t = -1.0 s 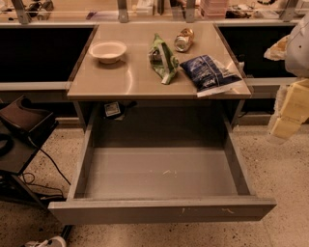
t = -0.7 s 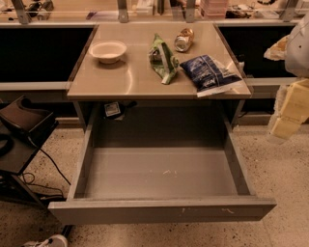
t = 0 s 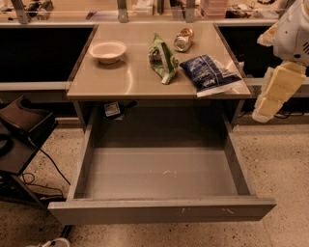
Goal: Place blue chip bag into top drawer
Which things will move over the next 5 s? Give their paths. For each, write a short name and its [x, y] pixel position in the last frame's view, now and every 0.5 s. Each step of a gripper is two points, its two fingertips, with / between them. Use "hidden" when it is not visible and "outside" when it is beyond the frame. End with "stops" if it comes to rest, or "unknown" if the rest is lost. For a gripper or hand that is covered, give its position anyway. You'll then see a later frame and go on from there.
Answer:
robot gripper: [260, 119]/[258, 41] [255, 110]/[255, 36] [242, 85]/[244, 22] [230, 75]/[235, 21] [218, 77]/[222, 32] [214, 82]/[220, 40] [209, 87]/[217, 47] [207, 91]/[216, 54] [209, 93]/[216, 59] [206, 91]/[214, 62] [206, 89]/[212, 66]

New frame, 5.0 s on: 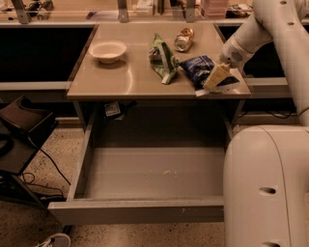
blue chip bag: [209, 75] [214, 70] [229, 63] [231, 86] [232, 110] [230, 132] [222, 153] [213, 163] [206, 161] stops
robot gripper: [206, 89]/[212, 66] [212, 83]/[217, 68] [228, 79]/[232, 62] [231, 103]/[235, 84] [234, 126]/[237, 106] [233, 148]/[235, 127] [222, 167]/[225, 148] [209, 173]/[213, 157] [199, 171]/[205, 156] stops

